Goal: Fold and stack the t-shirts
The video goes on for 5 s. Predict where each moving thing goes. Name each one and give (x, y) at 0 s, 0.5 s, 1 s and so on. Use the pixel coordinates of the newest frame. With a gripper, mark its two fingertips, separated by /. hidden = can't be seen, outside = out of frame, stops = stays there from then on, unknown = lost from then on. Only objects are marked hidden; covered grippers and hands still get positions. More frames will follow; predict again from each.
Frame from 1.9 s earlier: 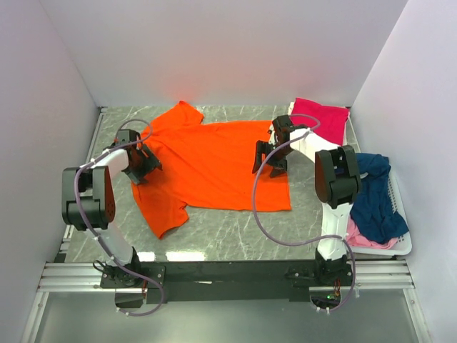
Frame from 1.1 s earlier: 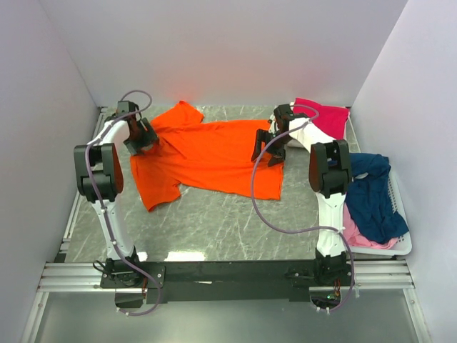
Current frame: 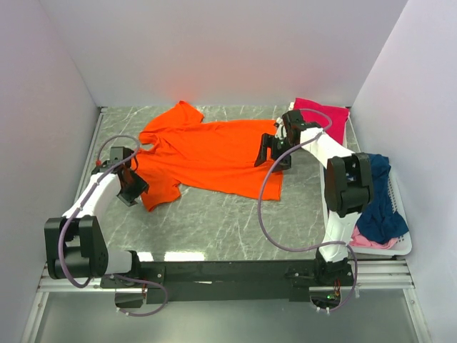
orange t-shirt: (202, 156) (202, 156) (202, 156) (202, 156) (202, 156) (204, 157) (206, 159) (206, 164) (206, 170) stops
robot's left gripper: (137, 202)/(145, 193) (142, 211)/(150, 204) (148, 208)/(148, 208) (149, 206)/(149, 206) (151, 205)/(151, 205) (152, 203)/(152, 203) (147, 197)/(147, 197) (139, 201)/(139, 201) (132, 213)/(132, 213) (133, 208)/(133, 208) (142, 171)/(142, 171)
robot's right gripper: (256, 166)/(271, 171) (256, 164)/(272, 169) (258, 167)/(274, 172) (269, 196)/(286, 201) (272, 197)/(282, 200) (278, 200)/(278, 200) (281, 206)/(281, 206) (285, 214)/(285, 214) (286, 225)/(286, 225) (285, 223)/(285, 223) (279, 202)/(279, 202)

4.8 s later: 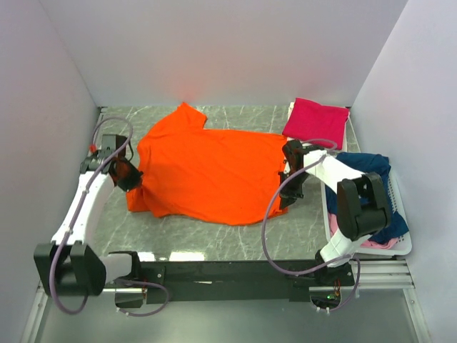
orange t-shirt: (207, 171) (207, 164) (207, 160) (207, 158) stops
robot's left gripper: (140, 184)/(140, 184) (152, 154)/(152, 154) (153, 141)/(153, 141) (153, 137)/(153, 137) (154, 133)/(154, 133) (155, 133)/(155, 133) (158, 131)/(158, 131) (154, 123)/(167, 114) (140, 151)/(155, 141) (129, 168)/(144, 157) (127, 182)/(139, 174)
robot's right gripper: (281, 208)/(281, 208) (280, 193)/(280, 193) (283, 180)/(283, 180) (286, 176)/(286, 176) (286, 176)/(286, 176) (287, 174)/(287, 174) (287, 173)/(287, 173) (282, 167)/(292, 171) (283, 190)/(294, 195) (283, 191)/(290, 194) (284, 192)/(287, 194)

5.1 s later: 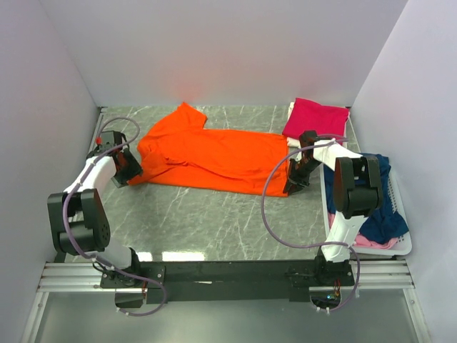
robot's left gripper: (128, 183)/(139, 175) (125, 185)/(135, 180) (131, 183)/(133, 182) (129, 184)/(129, 184) (125, 182)/(125, 182) (116, 188)/(127, 182) (126, 190)/(138, 184) (128, 192)/(138, 188) (129, 204)/(138, 197) (121, 160)/(133, 151) (142, 156)/(152, 147)
robot's right gripper: (284, 192)/(287, 194) (284, 193)/(286, 194) (285, 193)/(285, 193) (287, 194)/(287, 194) (290, 196)/(290, 196) (292, 201)/(292, 201) (291, 201)/(291, 201) (291, 201)/(291, 201) (293, 202)/(293, 202) (293, 183)/(299, 184) (260, 185)/(266, 186)

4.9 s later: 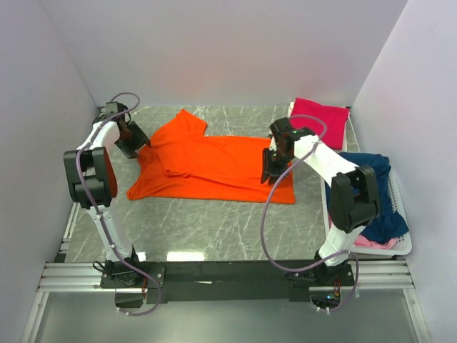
robot's left gripper: (141, 156)/(151, 147) (140, 157)/(150, 149) (135, 154)/(145, 146) (149, 148)/(161, 142) (159, 171)/(171, 166) (167, 171)/(172, 170) (174, 161)/(174, 161) (182, 154)/(182, 154) (191, 153)/(191, 152) (192, 155)/(194, 154) (195, 154)/(198, 153)
robot's right gripper: (262, 183)/(268, 183) (257, 193)/(263, 194) (257, 195)/(262, 197) (255, 193)/(260, 194) (254, 193)/(260, 194) (255, 194)/(260, 196) (254, 194)/(260, 196) (253, 189)/(259, 191) stops

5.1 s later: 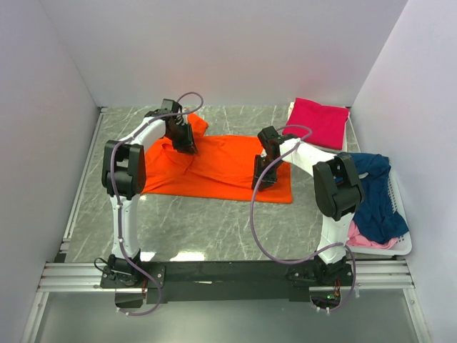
robot's left gripper: (194, 154)/(198, 153) (182, 151)/(189, 149) (181, 154)/(188, 152) (185, 159)/(191, 157) (190, 159)/(191, 158) (193, 157)/(194, 157) (191, 148)/(201, 146) (144, 166)/(155, 159) (131, 178)/(140, 172) (133, 176)/(142, 170) (137, 177)/(146, 172)
robot's right gripper: (252, 189)/(258, 190) (252, 189)/(258, 190) (251, 189)/(257, 191) (251, 189)/(257, 191) (251, 189)/(257, 191) (251, 189)/(257, 191) (254, 188)/(260, 190) (261, 184)/(269, 186) (266, 186)/(274, 188) stops

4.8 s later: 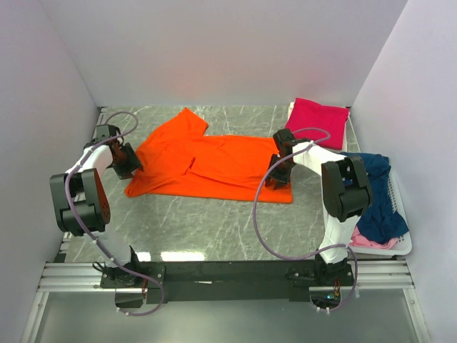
robot's left gripper: (134, 176)/(143, 170) (141, 176)/(143, 175) (140, 167)/(140, 167) (140, 168)/(140, 168) (129, 166)/(138, 163) (138, 178)/(147, 174) (134, 184)/(142, 179) (131, 189)/(139, 184) (127, 171)/(136, 167) (156, 162)/(165, 158) (153, 174)/(162, 170)
robot's right gripper: (267, 185)/(274, 188) (267, 185)/(274, 188) (267, 185)/(274, 188) (267, 185)/(274, 188) (267, 185)/(275, 188) (269, 185)/(276, 188) (269, 186)/(277, 188) (270, 186)/(277, 188) (275, 183)/(283, 185) (277, 179)/(284, 181) (276, 184)/(284, 186)

